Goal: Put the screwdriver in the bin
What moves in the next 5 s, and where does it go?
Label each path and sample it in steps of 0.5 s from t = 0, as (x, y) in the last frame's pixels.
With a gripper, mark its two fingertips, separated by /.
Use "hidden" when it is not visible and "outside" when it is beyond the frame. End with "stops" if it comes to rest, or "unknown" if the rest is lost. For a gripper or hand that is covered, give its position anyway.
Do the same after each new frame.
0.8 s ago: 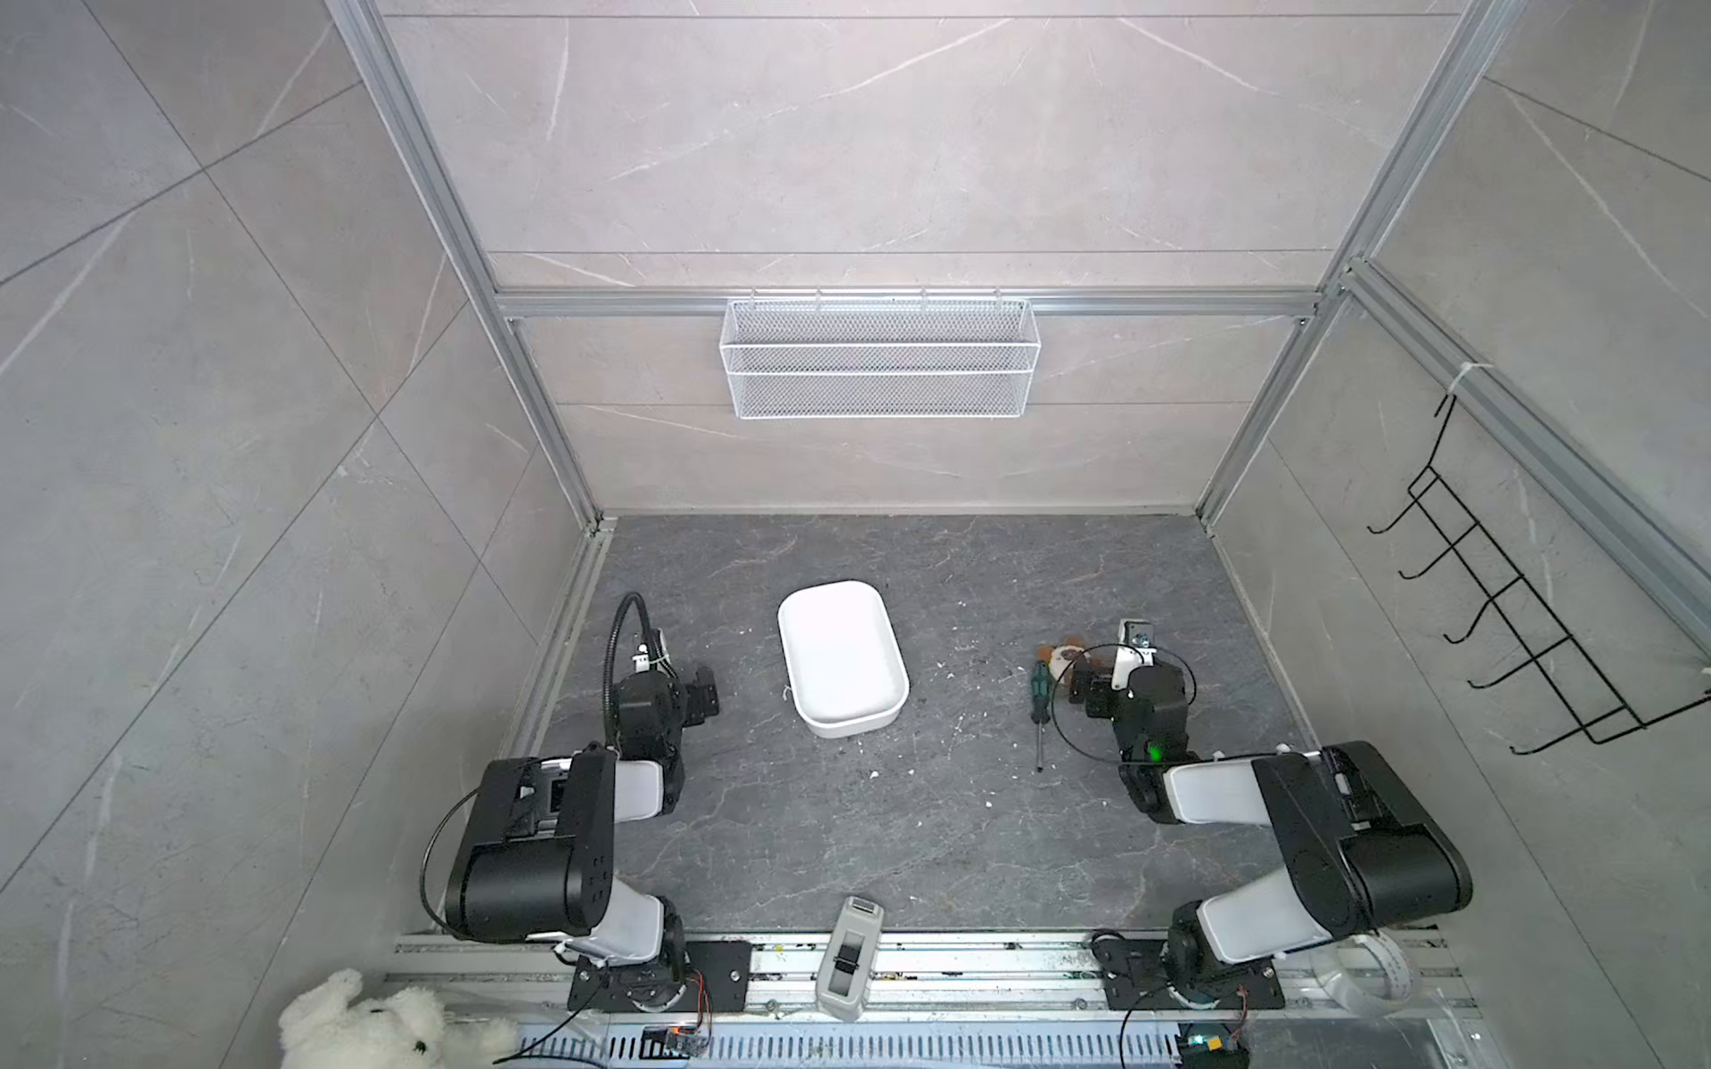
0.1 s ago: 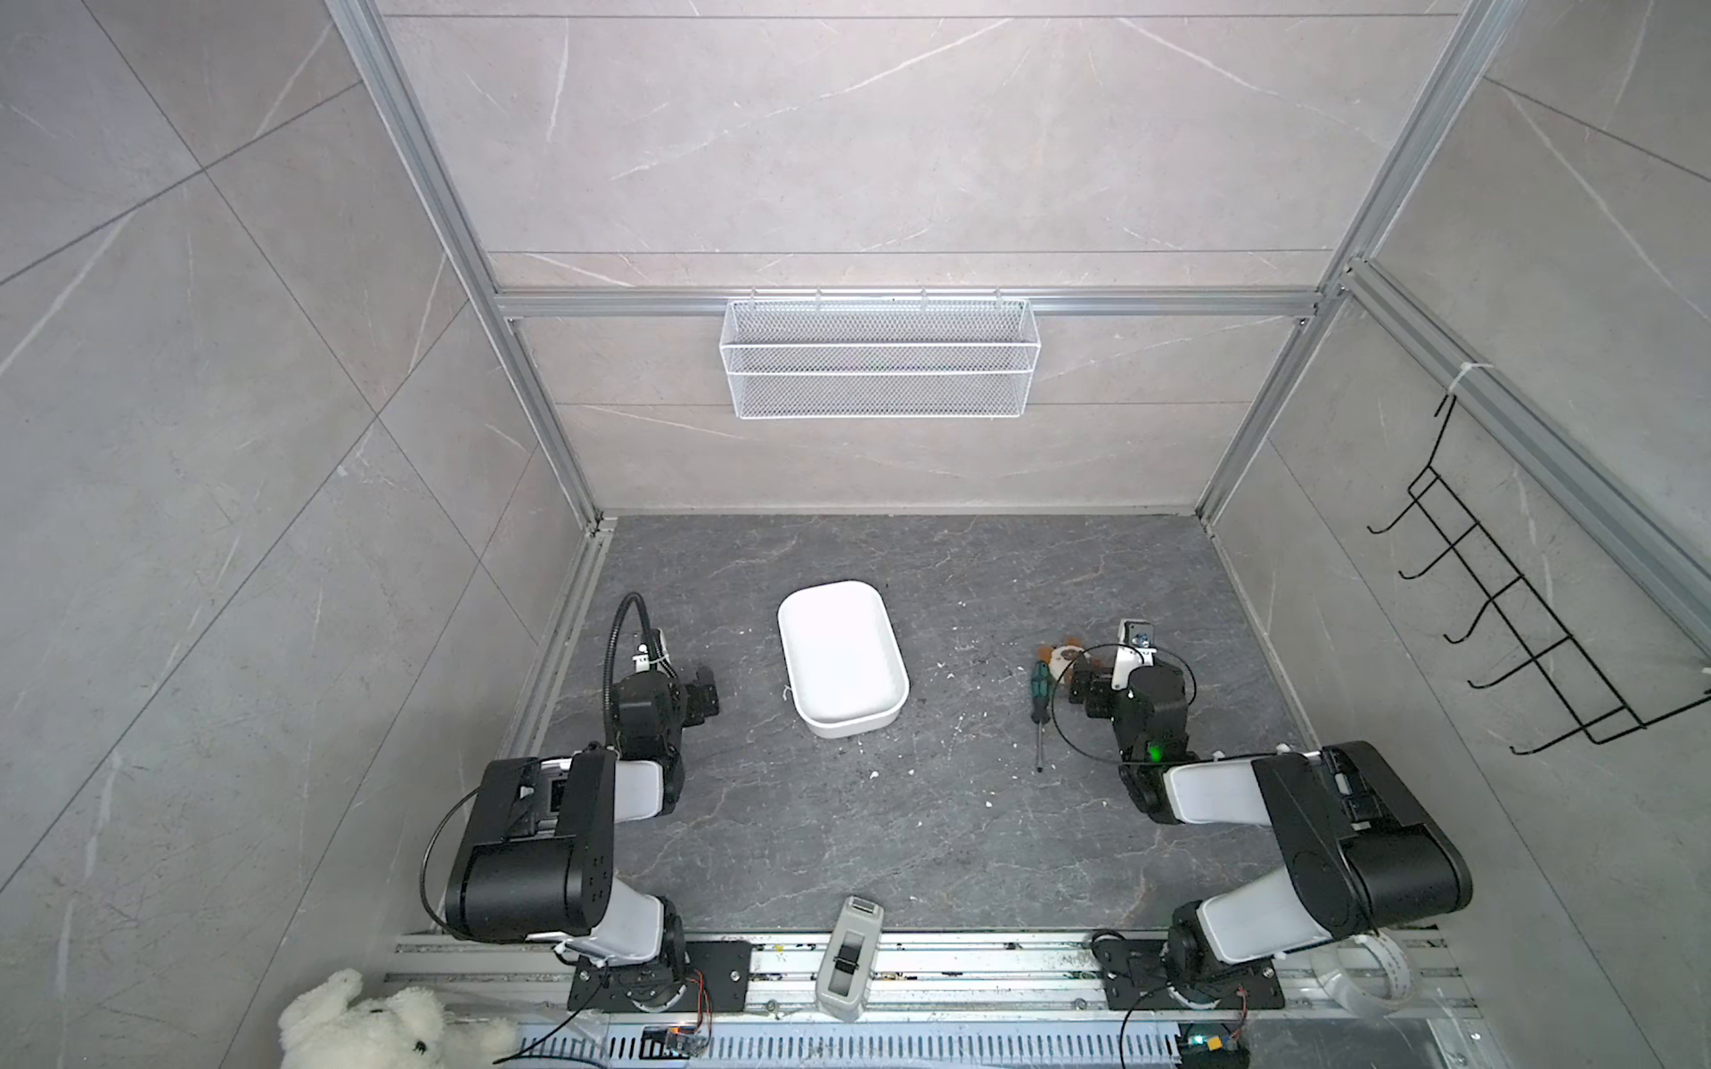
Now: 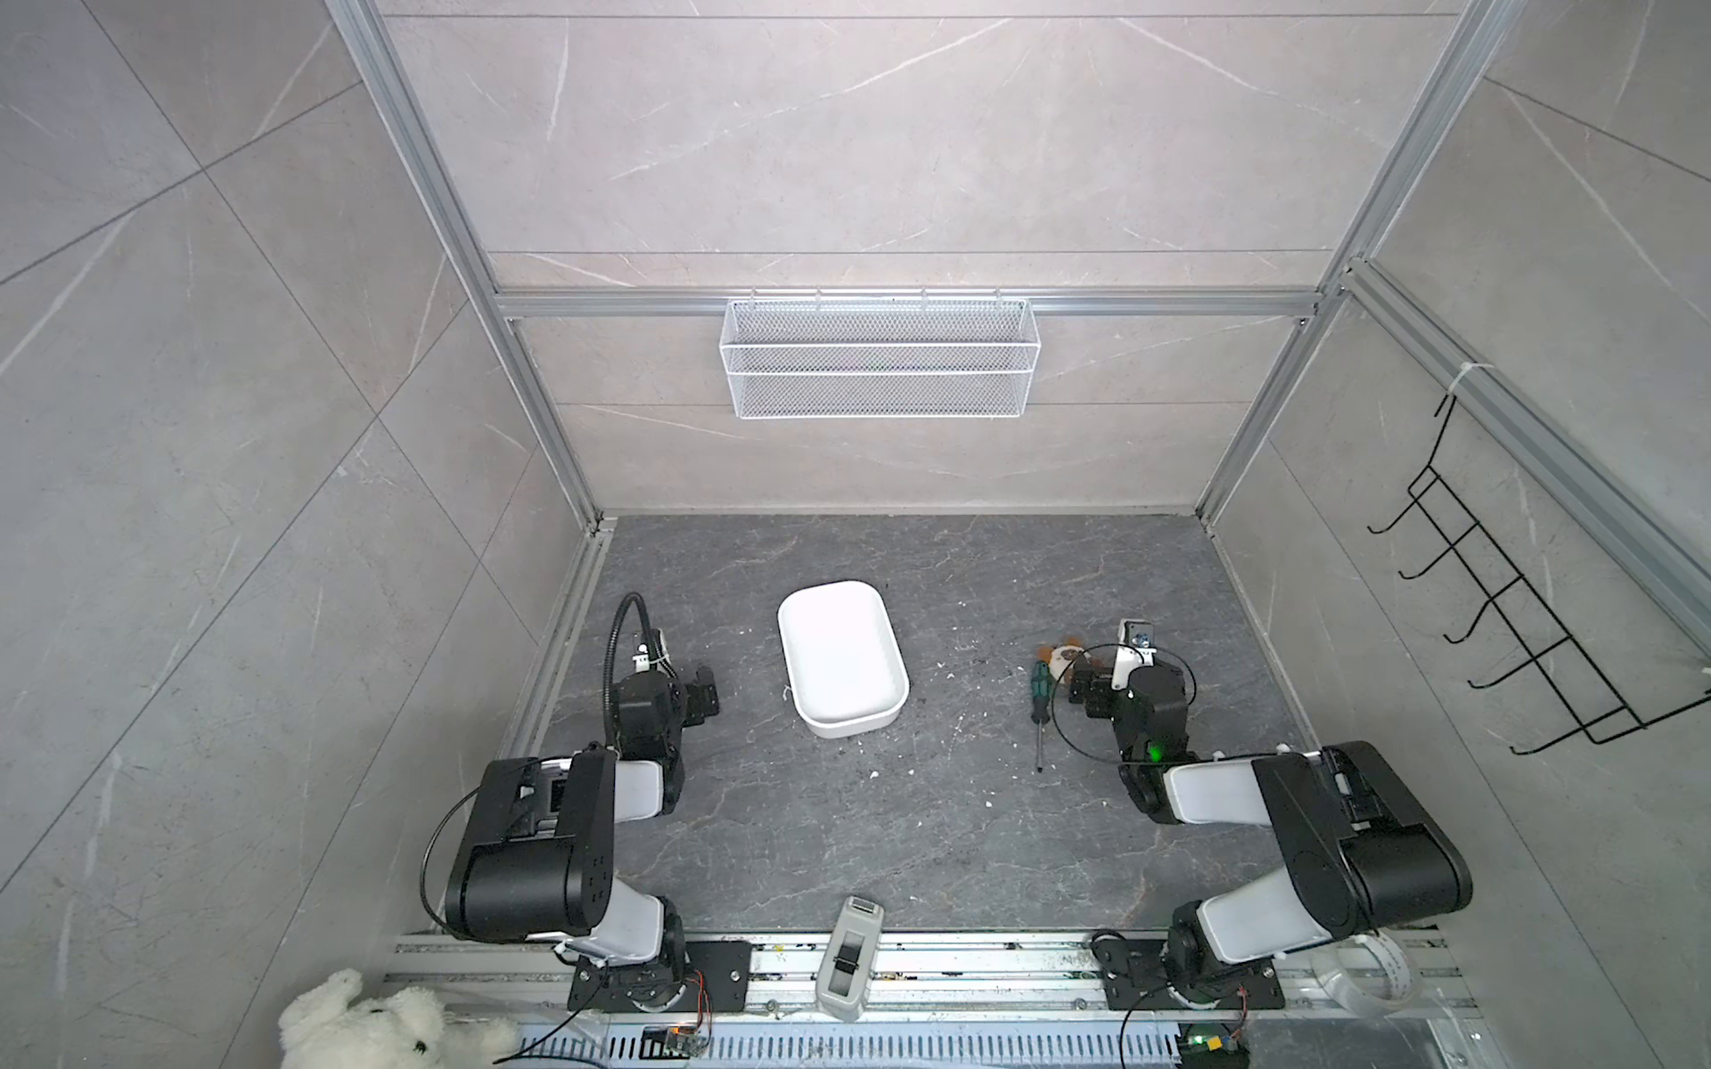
green-handled screwdriver: (1040, 708) (1040, 708) (1040, 708) (1040, 708) (1040, 708) (1040, 708) (1040, 708) (1040, 708) (1040, 707) (1010, 667) (895, 655)
left gripper: (652, 679)/(674, 679) (652, 679)/(674, 679) (652, 679)/(674, 679) (652, 679)/(674, 679) (665, 674)/(685, 681) (676, 695)/(694, 705) (685, 720)/(701, 730) (687, 722)/(703, 732) (673, 728)/(689, 740) (659, 738)/(675, 751) (658, 740)/(674, 754)
right gripper: (1115, 673)/(1142, 673) (1115, 673)/(1142, 673) (1115, 673)/(1144, 673) (1117, 673)/(1147, 673) (1148, 570)/(1178, 559) (1104, 621)/(1131, 601) (1044, 702)/(1069, 678) (1029, 703)/(1058, 694) (1030, 697)/(1053, 695) (1002, 656)/(1021, 656) (885, 645)/(904, 643)

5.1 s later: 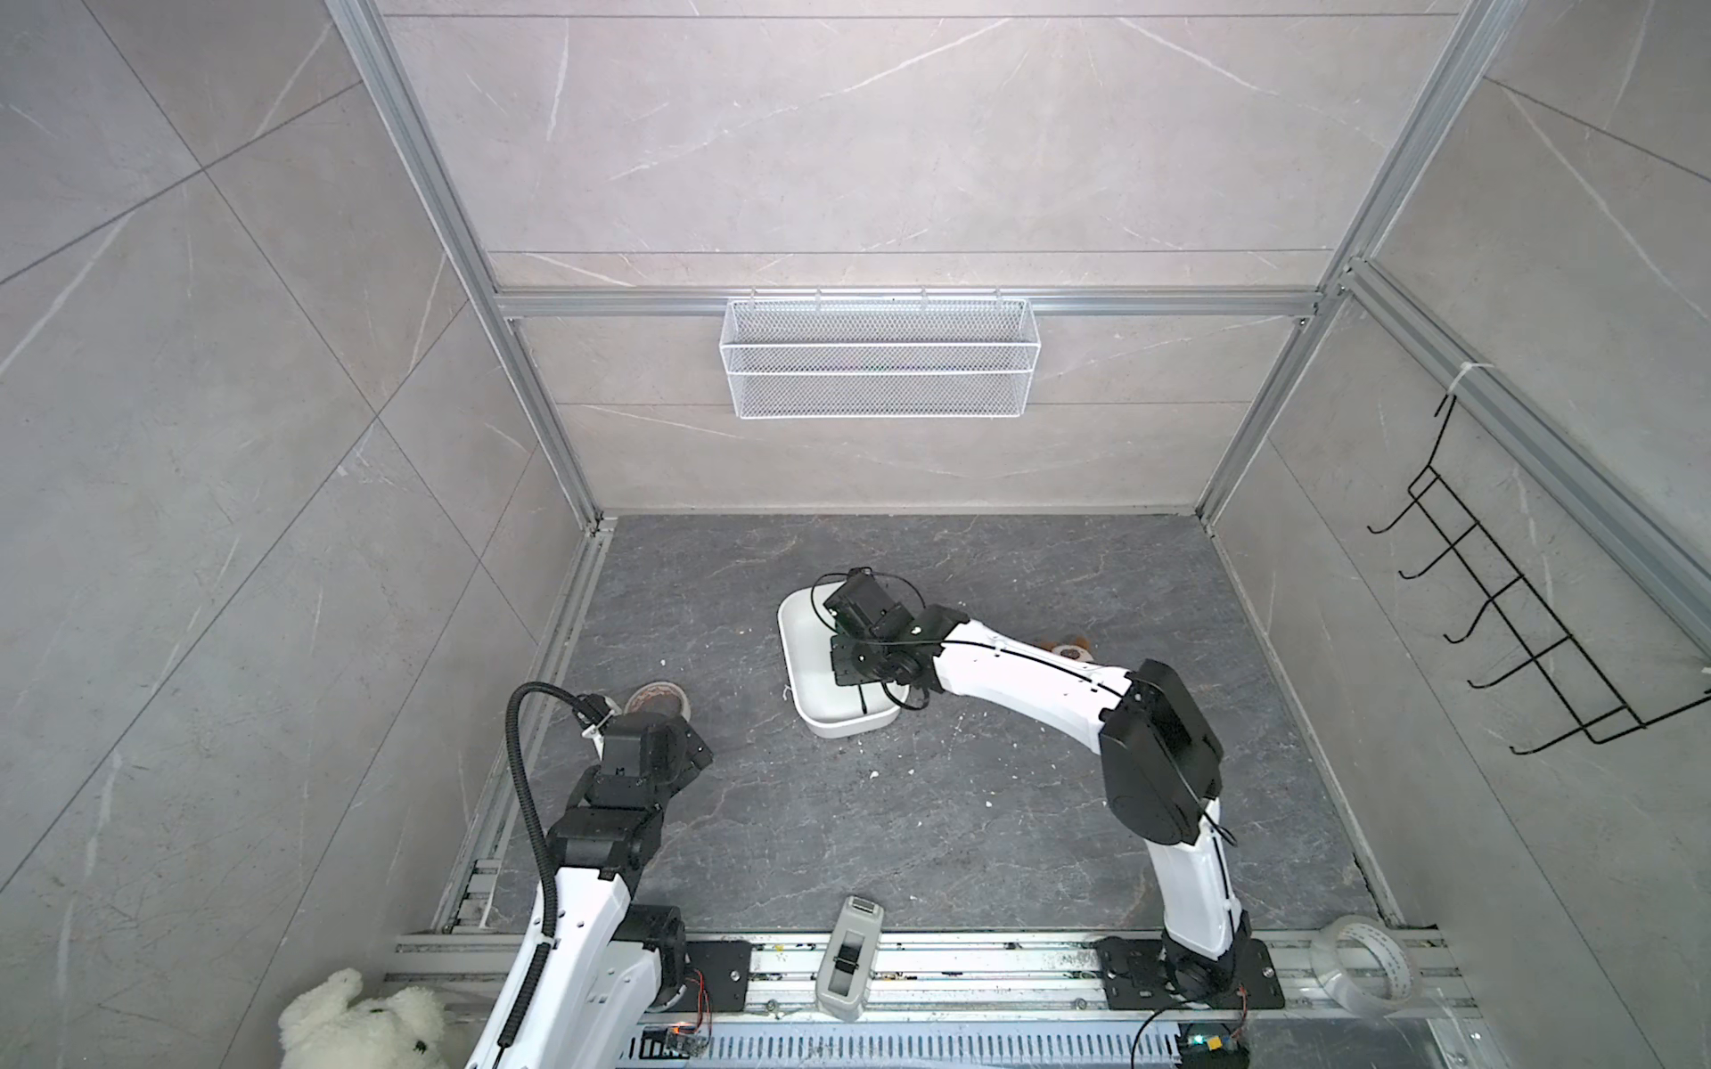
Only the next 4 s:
green-handled screwdriver: (858, 657) (837, 660) (823, 671) stops
left gripper: (658, 740)/(674, 754) (658, 740)/(674, 754) (658, 740)/(674, 754) (660, 736)/(676, 749) (667, 731)/(683, 744) (670, 722)/(686, 735) (661, 686)/(681, 691) (662, 683)/(683, 684) (650, 673)/(671, 673)
right gripper: (847, 647)/(866, 644) (826, 649)/(845, 644) (819, 649)/(851, 637) (1004, 617)/(1037, 604) (1059, 663)/(1091, 654) (1097, 670)/(1130, 668) (1113, 672)/(1143, 672) stops

